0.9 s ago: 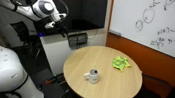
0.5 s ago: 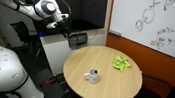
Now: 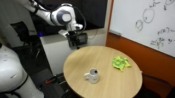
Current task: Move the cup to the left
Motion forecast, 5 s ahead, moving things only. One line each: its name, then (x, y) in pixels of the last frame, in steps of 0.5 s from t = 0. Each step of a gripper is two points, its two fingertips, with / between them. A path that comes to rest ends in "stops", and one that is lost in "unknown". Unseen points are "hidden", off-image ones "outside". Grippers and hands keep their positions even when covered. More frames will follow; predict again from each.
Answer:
white mug with marker inside: (93, 76) (93, 76) (93, 76) (93, 76) (93, 76) (93, 76) (93, 76) (92, 75) (90, 74) (85, 68) (83, 69)
gripper: (78, 48)/(74, 46) (85, 60)/(81, 56) (89, 66)/(85, 61) (89, 72)/(86, 66) (91, 71)/(88, 66) (92, 71)/(89, 65) (92, 72)/(89, 67) (91, 71)/(90, 70) (90, 70)/(90, 70) (86, 64)/(85, 63) (84, 62)/(84, 62)

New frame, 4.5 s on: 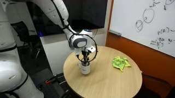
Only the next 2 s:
white mug with marker inside: (85, 68) (82, 69) (80, 71) stops
gripper: (85, 63)/(85, 63) (84, 62)/(84, 62) (81, 66)/(81, 66) (81, 66)/(82, 65) (81, 65)/(83, 59)

